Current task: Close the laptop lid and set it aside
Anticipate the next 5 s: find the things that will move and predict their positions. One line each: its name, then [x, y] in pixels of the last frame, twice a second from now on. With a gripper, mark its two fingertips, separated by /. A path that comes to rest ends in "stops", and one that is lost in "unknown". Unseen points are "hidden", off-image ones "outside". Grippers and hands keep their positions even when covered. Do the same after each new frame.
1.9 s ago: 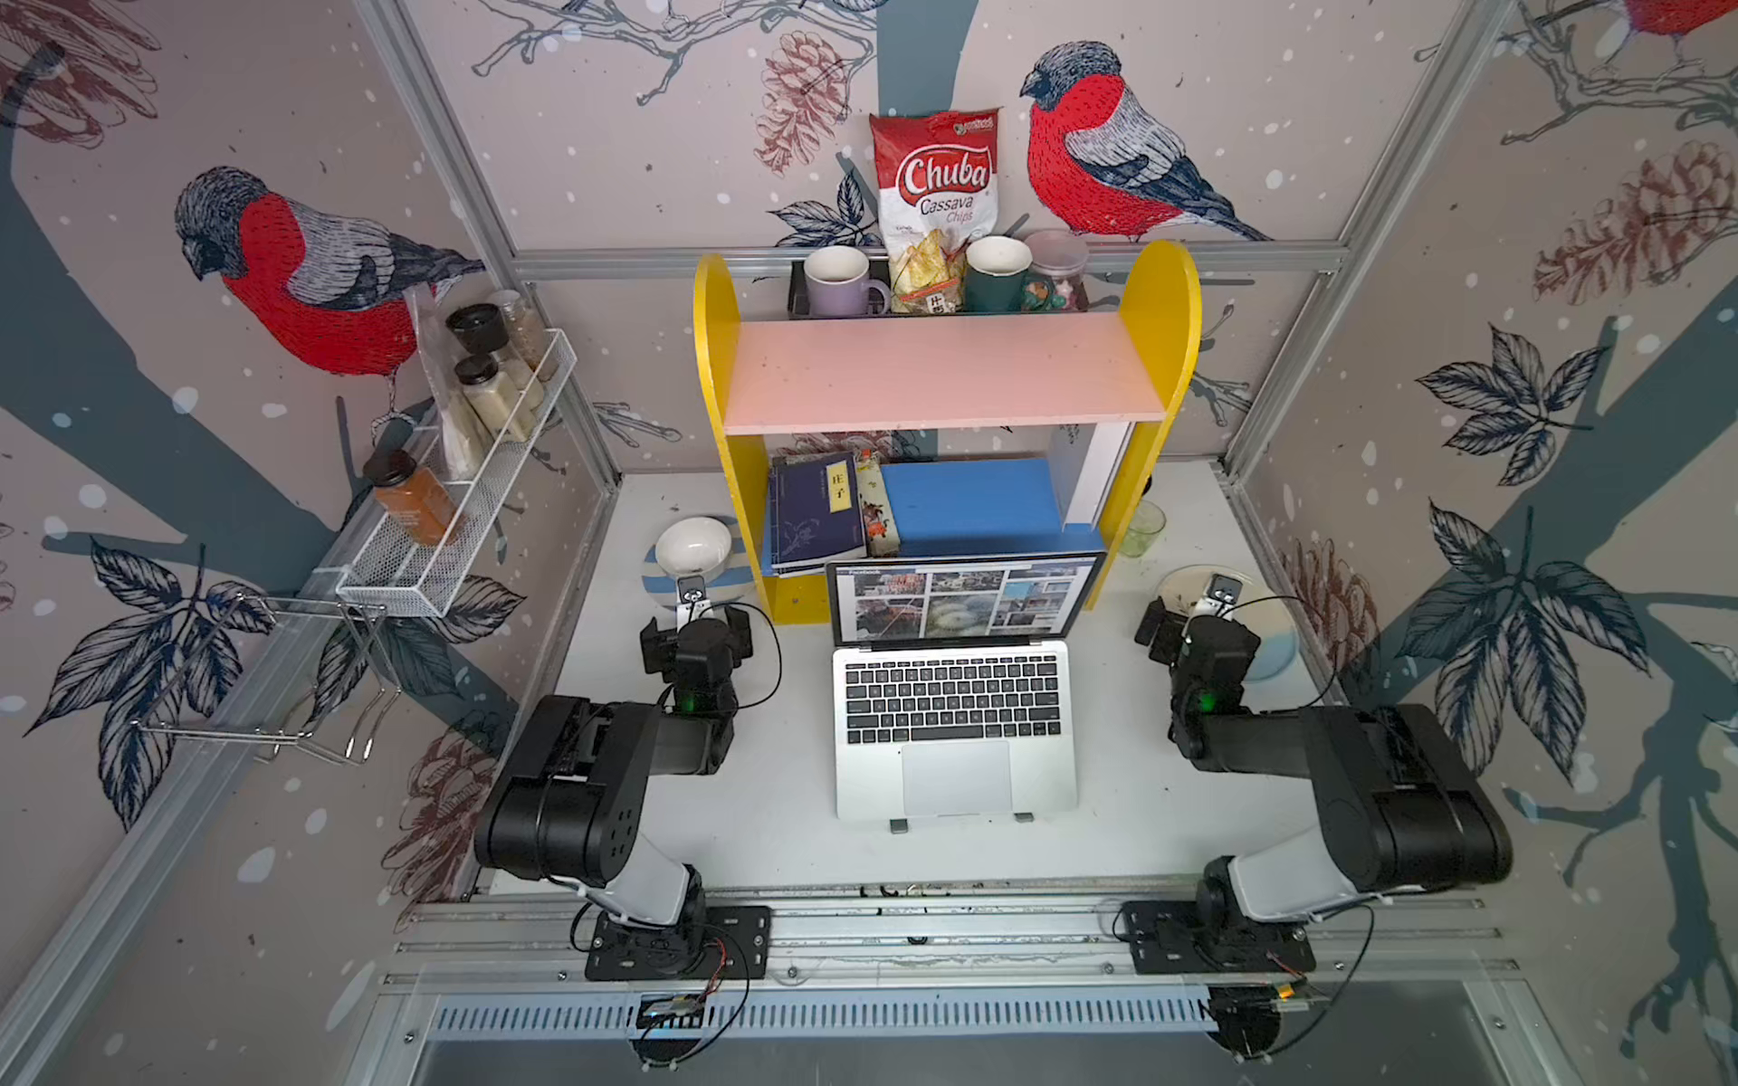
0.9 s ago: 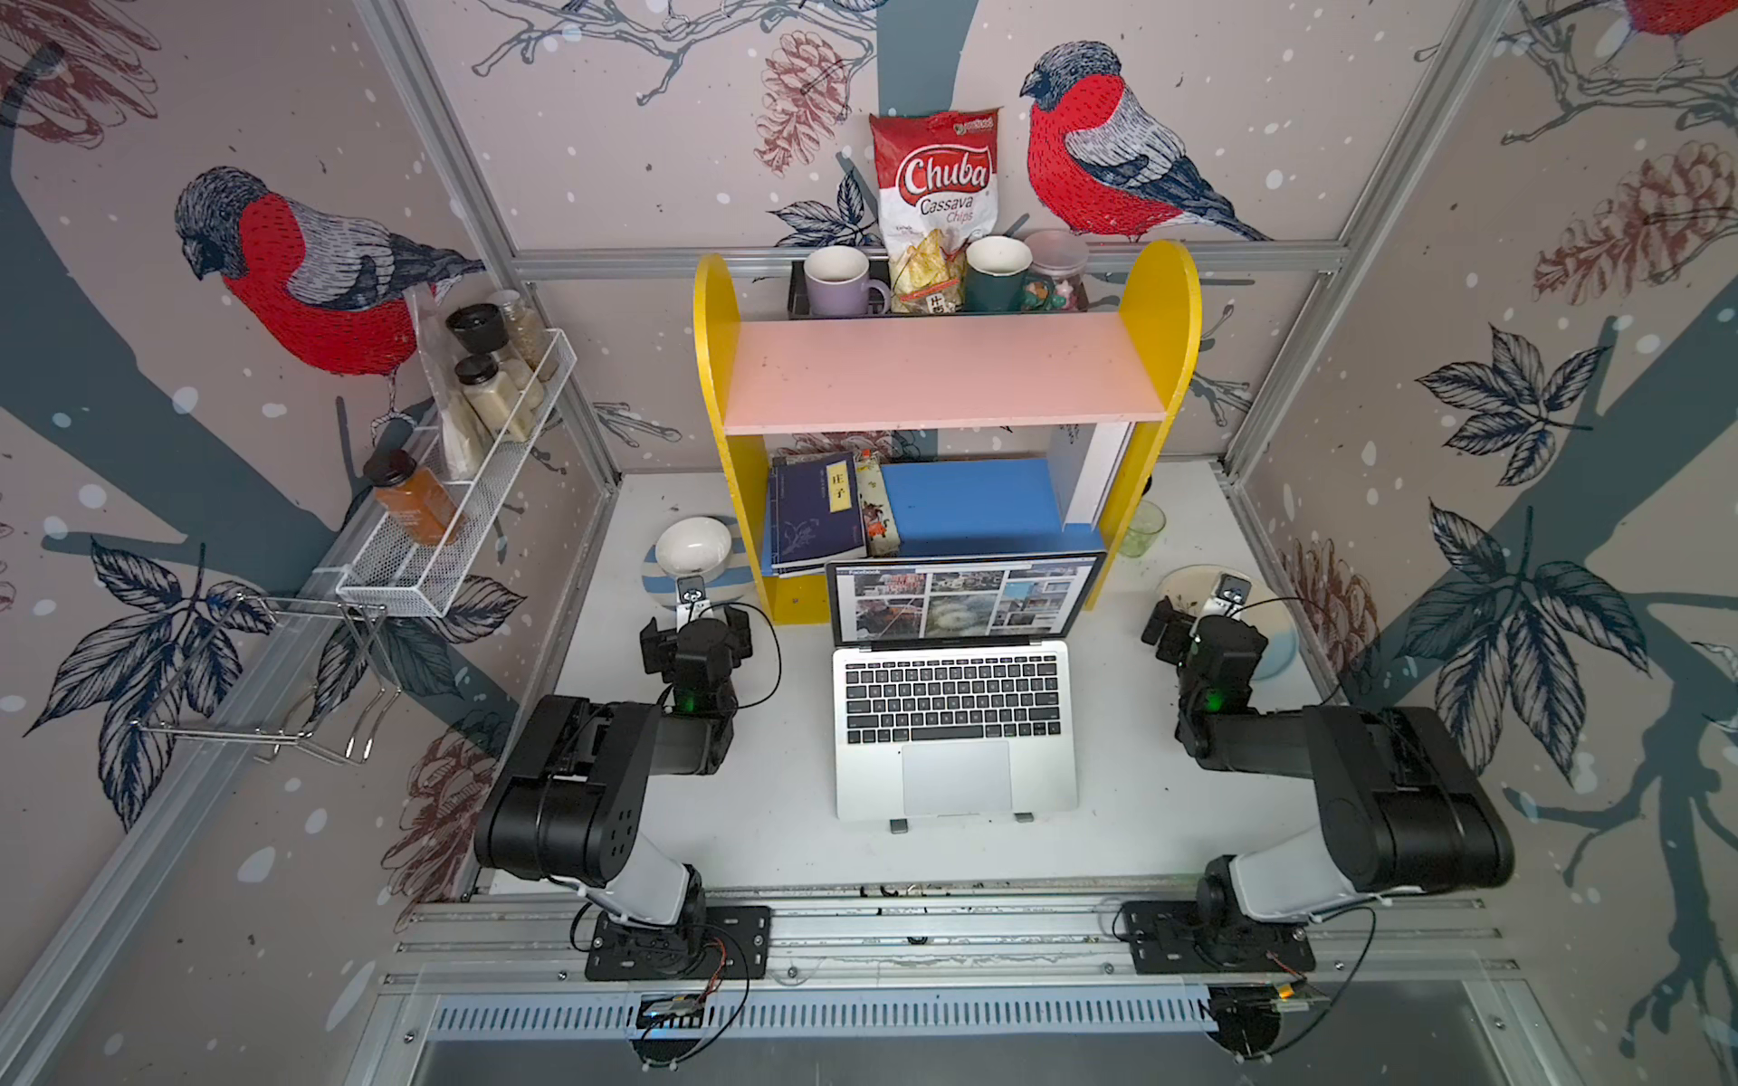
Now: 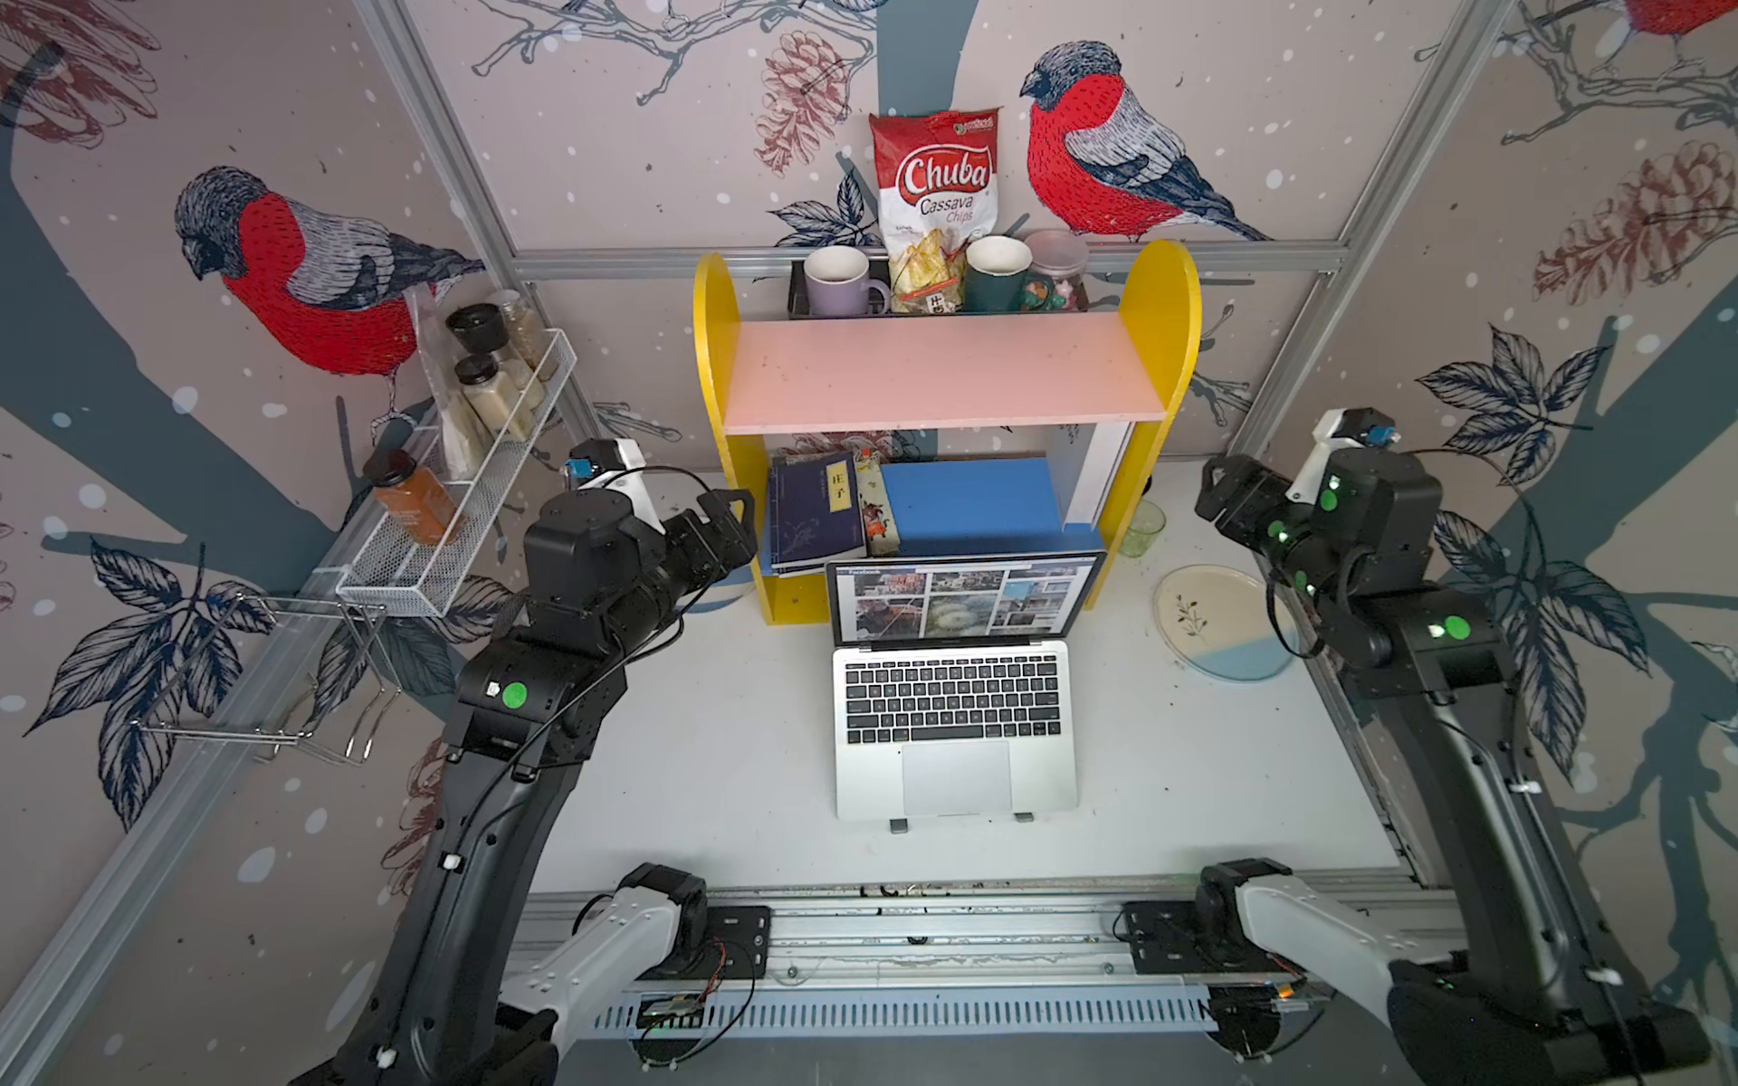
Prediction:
silver laptop: [956, 687] [956, 687] [956, 687] [956, 688] [956, 692] [956, 700] [956, 711] stops
robot's left gripper: [685, 526]/[751, 497] [762, 551]/[812, 523] [789, 545]/[838, 520] [784, 552]/[835, 527] [789, 551]/[839, 527] [789, 553]/[839, 528] [789, 558]/[839, 533] [786, 565]/[837, 541] [785, 578]/[836, 554] [785, 601]/[838, 575] [783, 622]/[839, 594]
robot's right gripper: [1206, 465]/[1267, 497] [1059, 482]/[1082, 483] [986, 504]/[990, 504] [959, 537]/[963, 536] [959, 550]/[962, 549] [959, 566]/[962, 565] [957, 595]/[960, 594] [952, 634]/[955, 633] [952, 672]/[955, 672] [952, 695]/[955, 694] [962, 703]/[974, 700]

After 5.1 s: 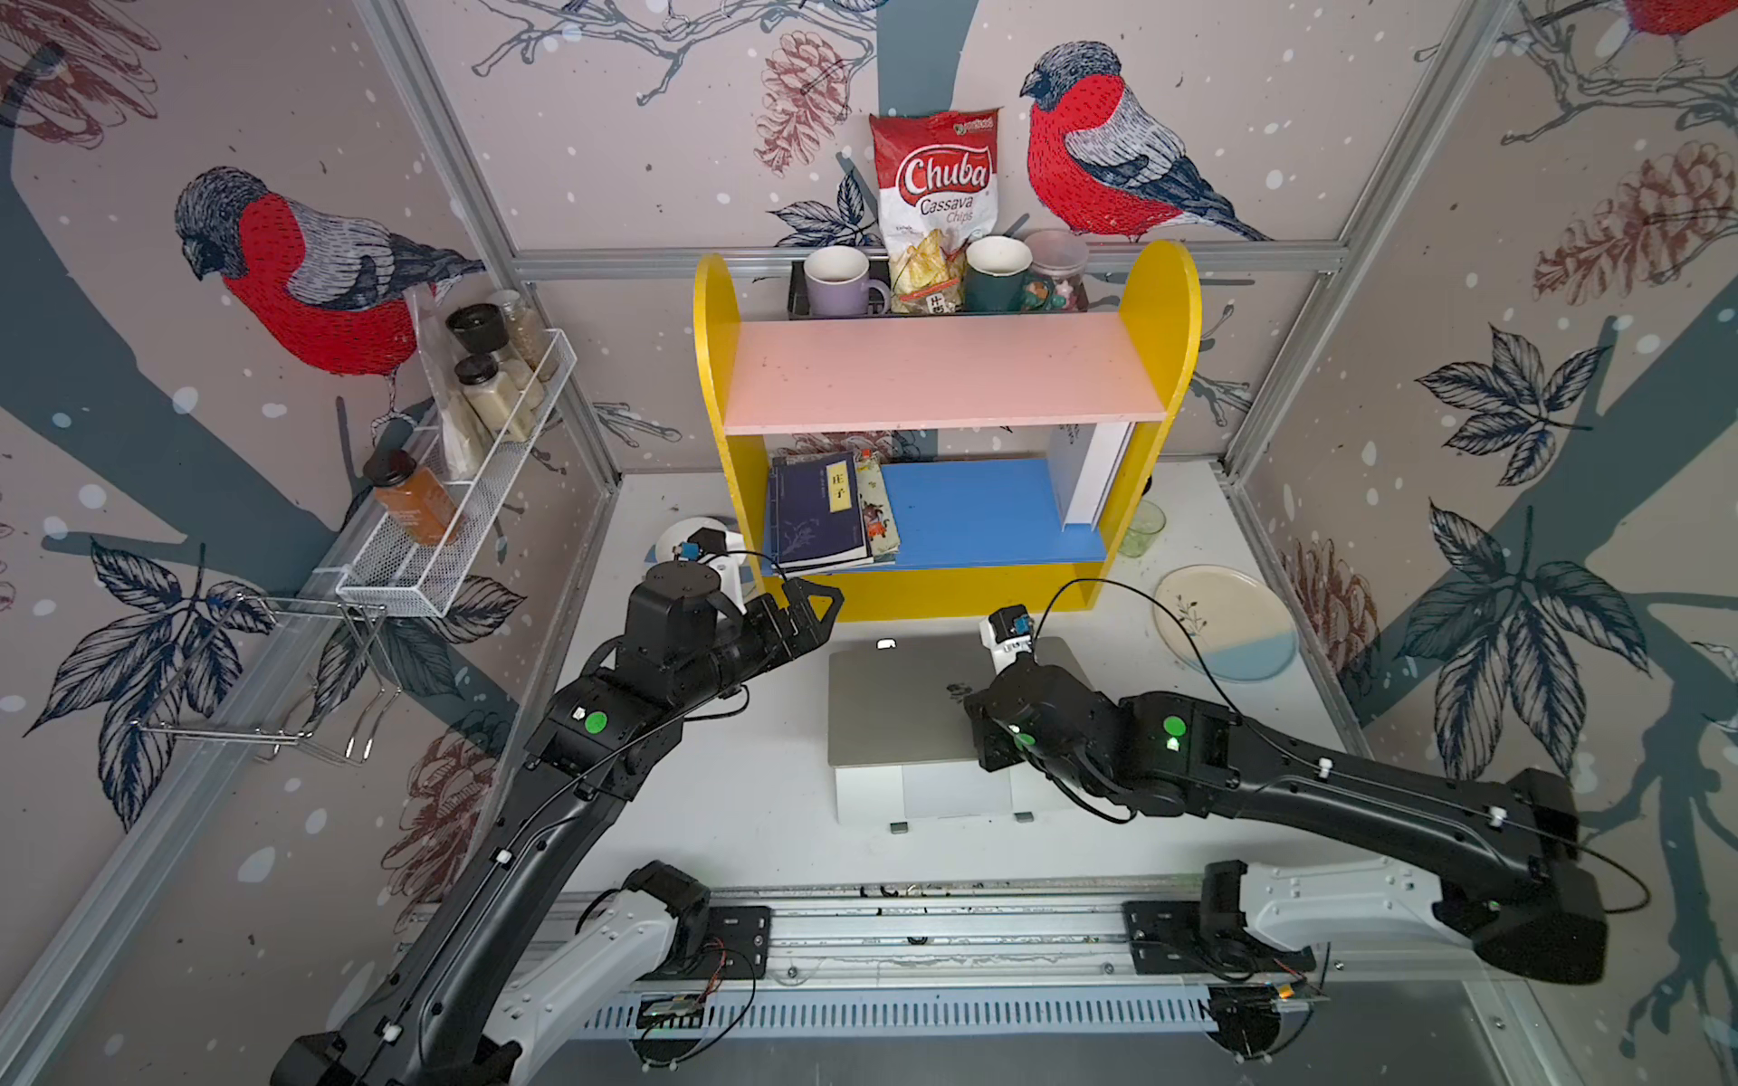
robot's left gripper: [784, 623]/[839, 595] [781, 639]/[836, 612] [780, 659]/[834, 631] [780, 678]/[833, 650] [782, 697]/[833, 669] [785, 714]/[835, 687] [785, 751]/[829, 727] [786, 747]/[827, 728] [809, 751]/[847, 744] [808, 759]/[851, 757] [827, 759]/[869, 761]
robot's right gripper: [965, 705]/[979, 701] [964, 716]/[980, 712] [965, 738]/[982, 735] [962, 750]/[979, 747] [962, 759]/[978, 756] [952, 762]/[968, 759] [932, 764]/[960, 759] [1005, 725]/[1054, 722] [1064, 727]/[1101, 736] [1057, 742]/[1084, 753] [1039, 744]/[1061, 752]

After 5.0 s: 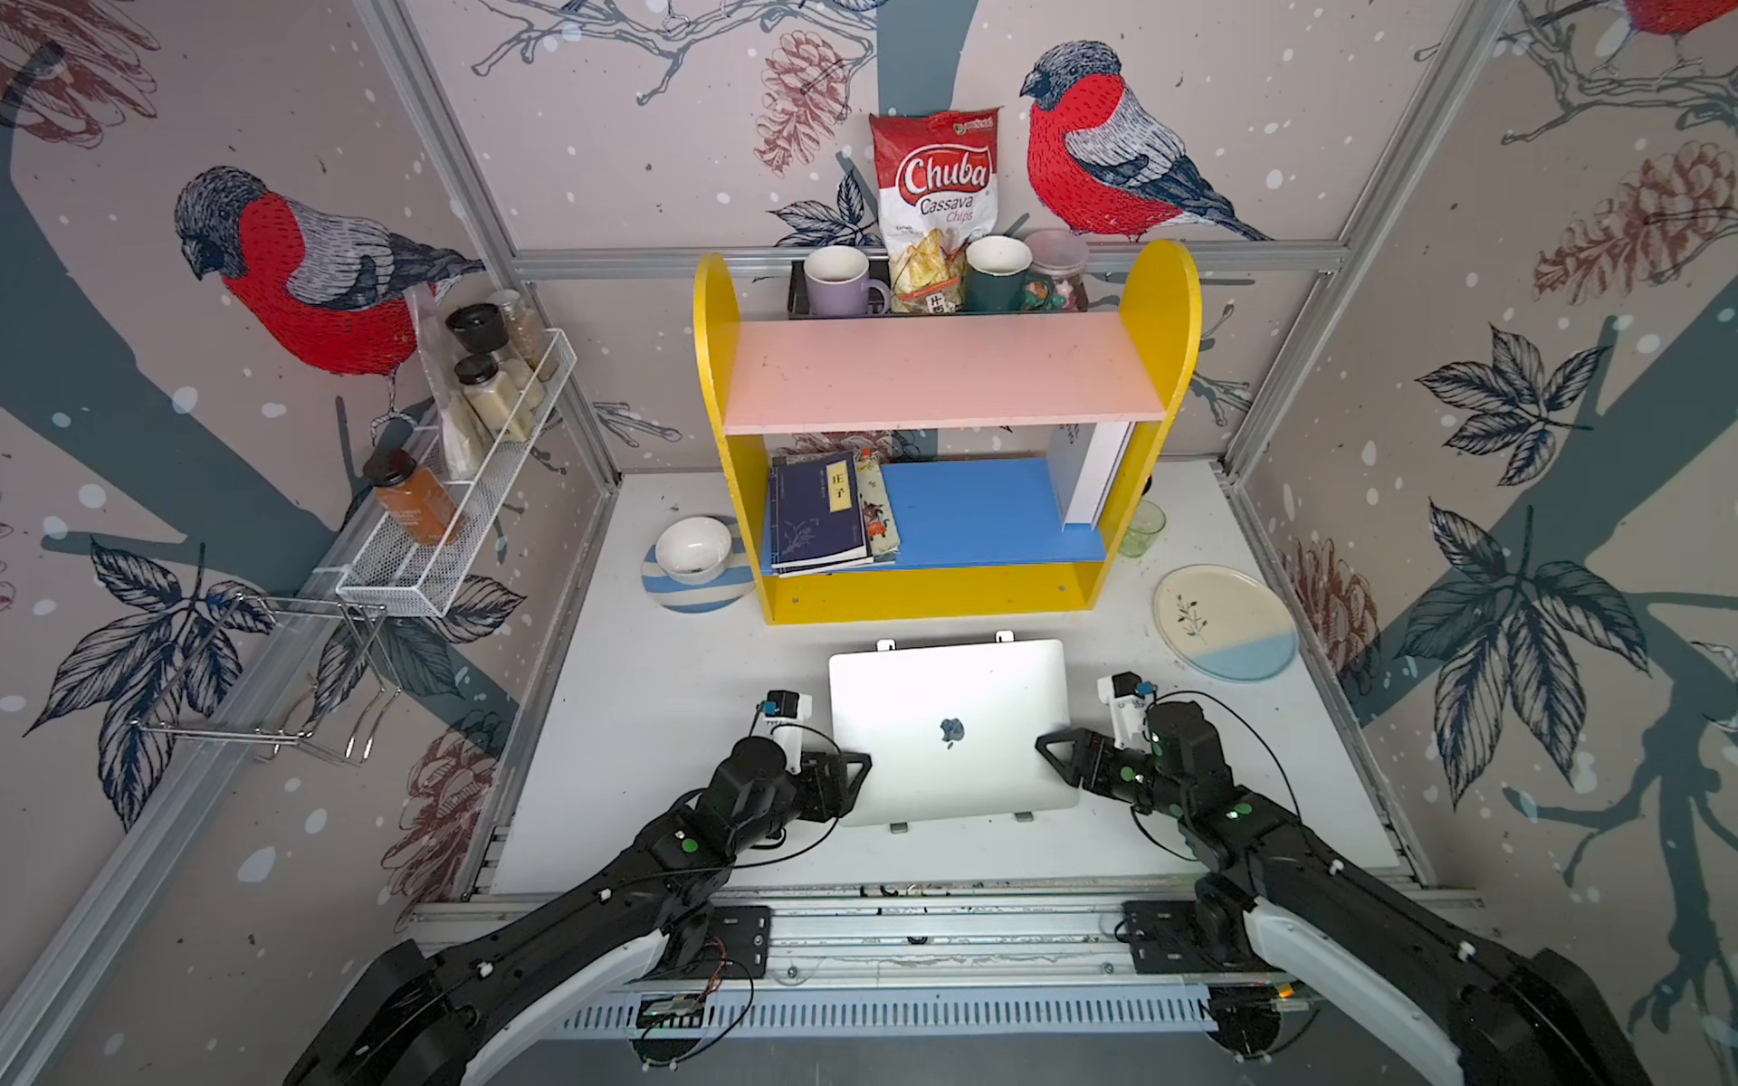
robot's left gripper: [828, 759]/[869, 762] [836, 747]/[869, 751] [835, 752]/[872, 754] [848, 745]/[879, 748] [848, 726]/[878, 729] [854, 726]/[877, 726] [859, 719]/[879, 718] [866, 716]/[879, 714] [882, 704]/[887, 703] [879, 704]/[883, 703] [869, 701]/[872, 699]
robot's right gripper: [1039, 744]/[1061, 752] [1041, 738]/[1060, 744] [1032, 732]/[1051, 737] [1028, 722]/[1041, 726] [1027, 720]/[1039, 724] [1026, 717]/[1038, 722] [1027, 704]/[1039, 708] [1028, 699]/[1041, 704] stops

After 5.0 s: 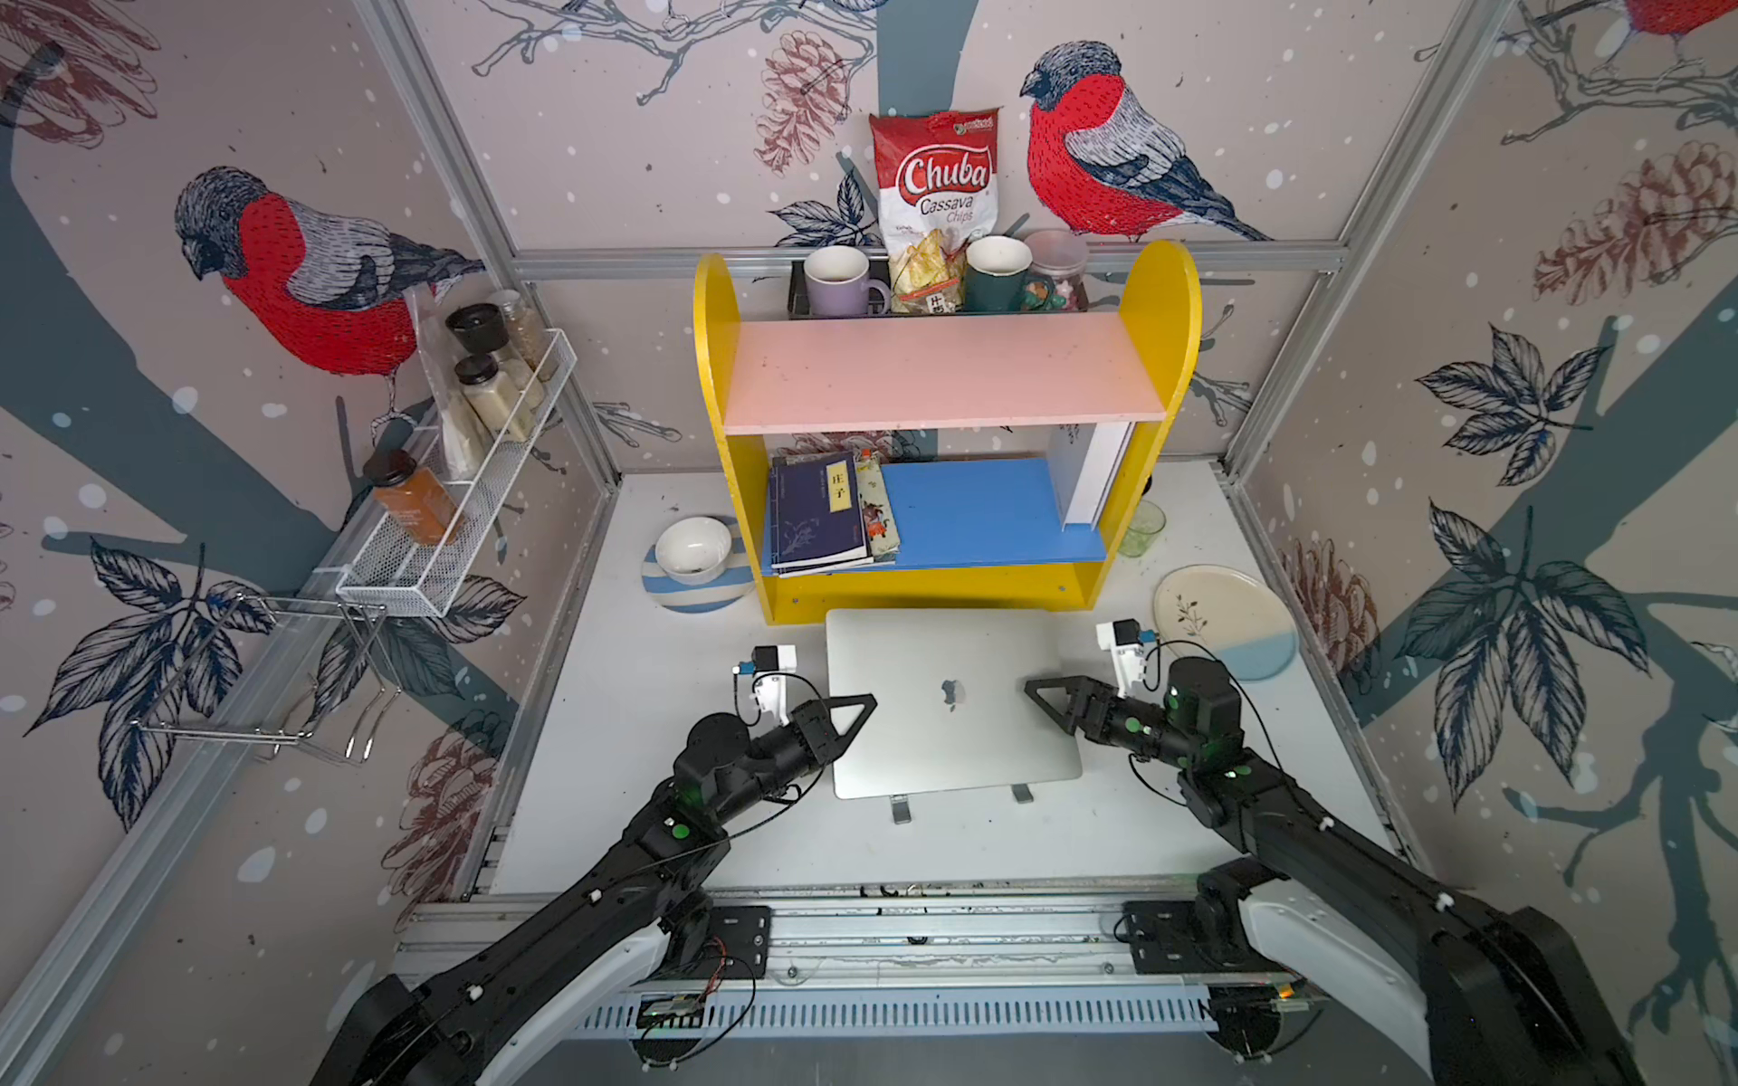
silver laptop: [951, 698] [951, 669] [951, 639] [962, 592] [978, 522] [981, 466] [983, 448] [981, 450] [980, 444] [973, 419] [959, 402]
robot's left gripper: [869, 701]/[872, 699] [861, 675]/[863, 673] [858, 651]/[859, 648] [862, 613]/[863, 609] [874, 536]/[875, 531] [877, 483]/[878, 477] [880, 462]/[880, 454] [857, 449]/[856, 416] [854, 443]/[851, 405] [844, 460]/[842, 421] [830, 493]/[831, 457]
robot's right gripper: [1026, 688]/[1045, 694] [1036, 670]/[1047, 675] [1043, 666]/[1044, 672] [1065, 625]/[1063, 628] [1091, 547]/[1087, 551] [1093, 478]/[1090, 485] [1095, 456]/[1092, 464] [1090, 457]/[1087, 465] [1091, 453]/[1088, 462] [1078, 431]/[1075, 441] [1061, 412]/[1058, 421]

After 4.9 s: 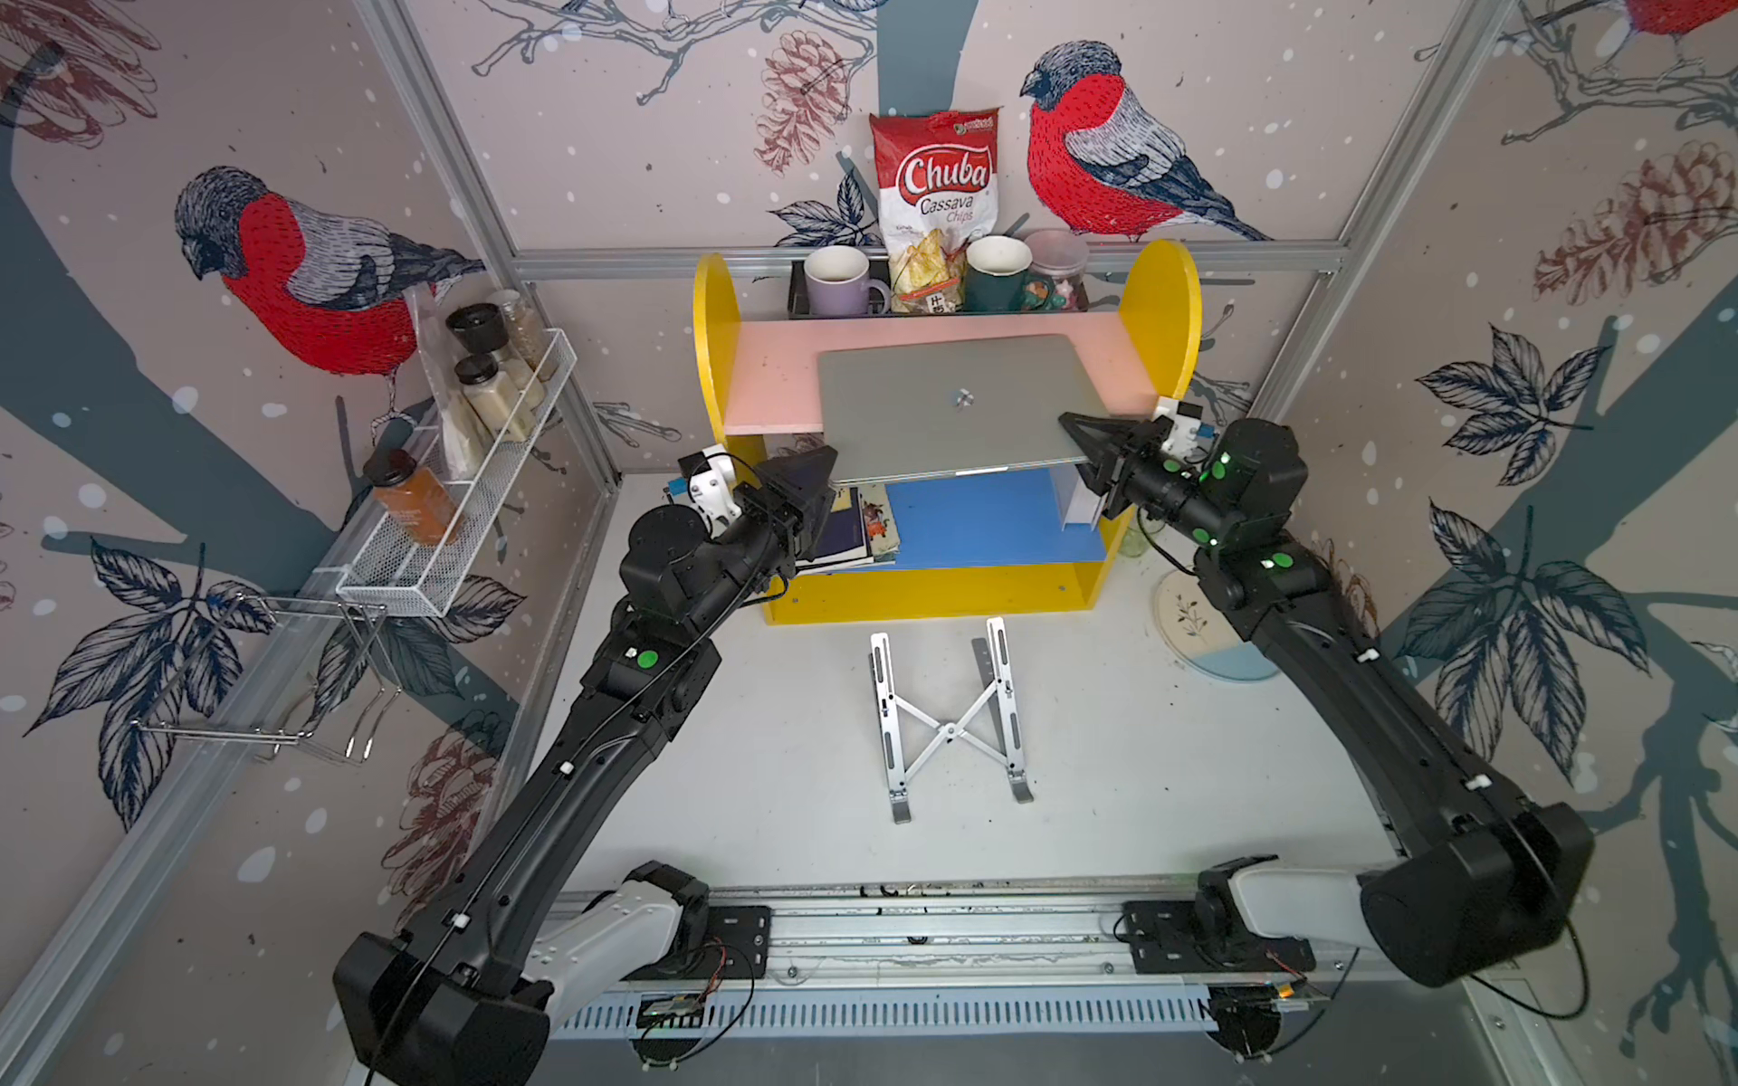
silver laptop: [961, 405] [952, 392] [943, 386] [948, 389] [952, 390] [960, 386] [967, 383] [967, 383] [965, 380] stops
robot's left gripper: [831, 488]/[831, 451] [826, 495]/[828, 460] [837, 486]/[838, 459] [856, 481]/[859, 455] [864, 469]/[867, 448] [881, 449]/[881, 442] [886, 444]/[886, 436] [886, 444]/[888, 425] [886, 445]/[888, 422] [886, 448]/[887, 424] [873, 471]/[874, 440]
robot's right gripper: [1063, 417]/[1060, 426] [1052, 401]/[1050, 411] [1044, 393]/[1042, 402] [1054, 371]/[1045, 416] [1067, 350]/[1049, 418] [1061, 380]/[1060, 450] [1084, 392]/[1091, 458] [1070, 486]/[1072, 491] [1030, 458]/[1032, 461] [991, 449]/[993, 452] [999, 442]/[1002, 444]

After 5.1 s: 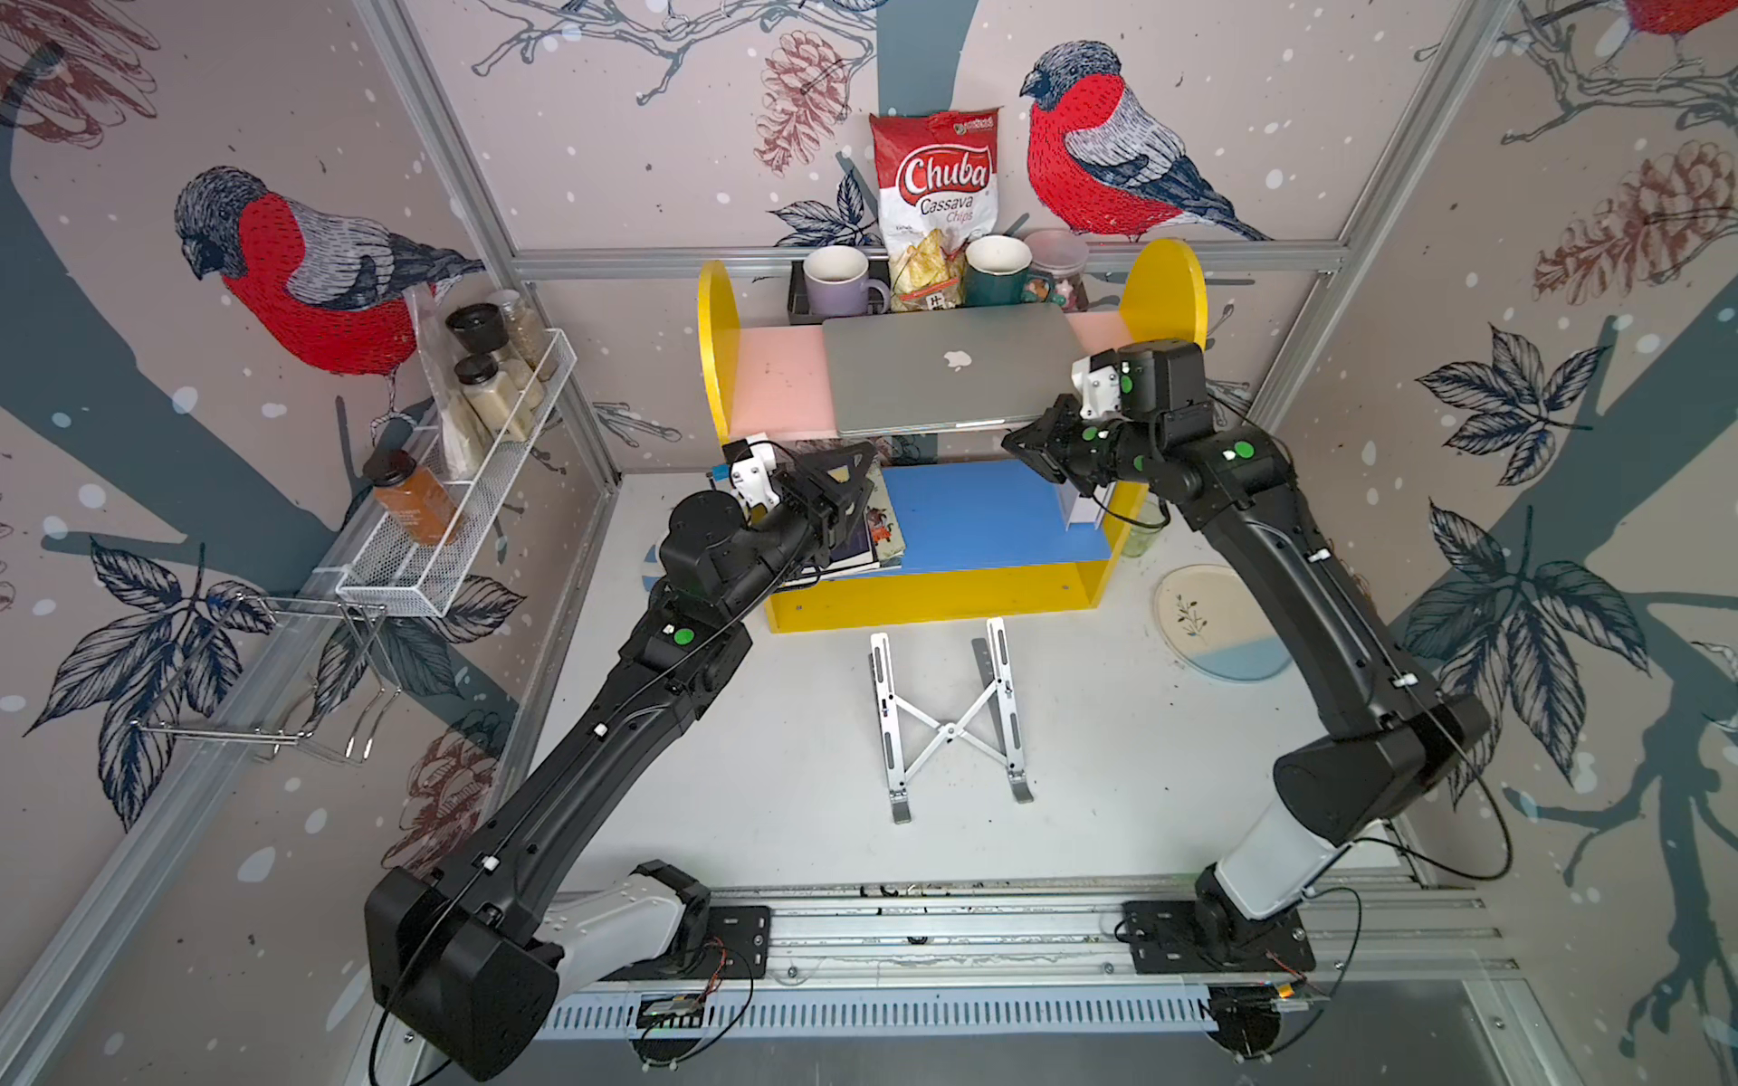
robot's left gripper: [870, 479]/[871, 447] [851, 522]/[854, 490] [788, 575]/[823, 543] [646, 642]/[721, 619] [644, 693]/[720, 679] [647, 686]/[718, 670] [677, 644]/[745, 635] [686, 612]/[753, 607] [680, 621]/[746, 613] [683, 613]/[747, 606] [656, 624]/[722, 612]
robot's right gripper: [1004, 440]/[1006, 442] [1005, 440]/[1006, 442] [1001, 474]/[1049, 502] [1123, 603]/[1200, 617] [1173, 638]/[1248, 664] [1168, 631]/[1239, 656] [1149, 613]/[1219, 629] stops

